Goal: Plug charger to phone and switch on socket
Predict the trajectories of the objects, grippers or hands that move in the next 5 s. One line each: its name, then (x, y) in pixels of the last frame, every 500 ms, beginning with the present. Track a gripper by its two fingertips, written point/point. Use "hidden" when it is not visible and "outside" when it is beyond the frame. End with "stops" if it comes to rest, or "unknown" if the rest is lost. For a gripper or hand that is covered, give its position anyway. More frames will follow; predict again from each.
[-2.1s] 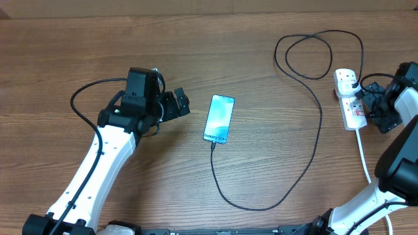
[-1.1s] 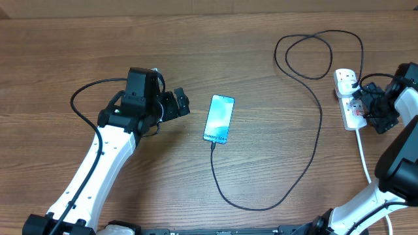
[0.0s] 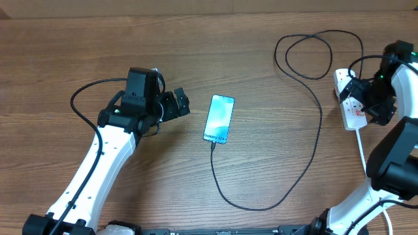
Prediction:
robot's left gripper: (158, 111)/(187, 101) (158, 111)/(187, 101) (158, 111)/(187, 101) (158, 111)/(187, 101) (158, 111)/(187, 101) (158, 112)/(187, 102) (158, 112)/(187, 102) (161, 105)/(189, 96) (163, 115)/(190, 111) (161, 116)/(187, 113) (156, 131)/(181, 129)
robot's right gripper: (343, 102)/(371, 120) (348, 96)/(376, 114) stops

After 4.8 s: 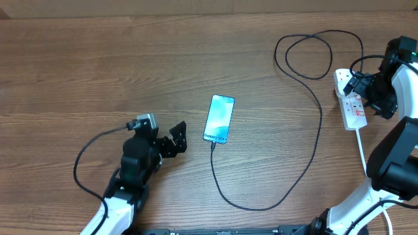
robot's left gripper: (158, 127)/(184, 124) (147, 139)/(170, 133) (143, 139)/(167, 133) (133, 144)/(161, 140) (120, 138)/(154, 138) (111, 138)/(146, 137) stops

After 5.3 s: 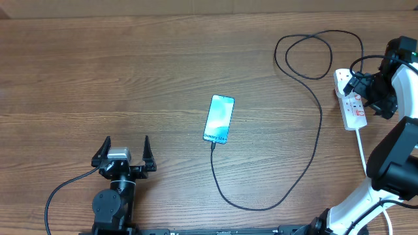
robot's right gripper: (348, 95)/(377, 113) (356, 83)/(386, 102) (385, 66)/outside (377, 70)/(412, 93) (327, 84)/(364, 97) (311, 99)/(343, 111) (295, 122)/(324, 133) (288, 119)/(314, 128) (283, 133)/(308, 140) (283, 132)/(308, 139) (282, 140)/(306, 144)

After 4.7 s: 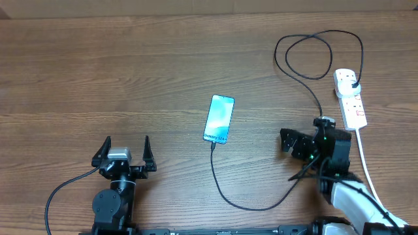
robot's right gripper: (283, 131)/(308, 137) (282, 142)/(306, 146) (282, 148)/(307, 152) (284, 147)/(309, 150) (288, 139)/(314, 140) (290, 136)/(318, 136) (296, 133)/(326, 129) stops

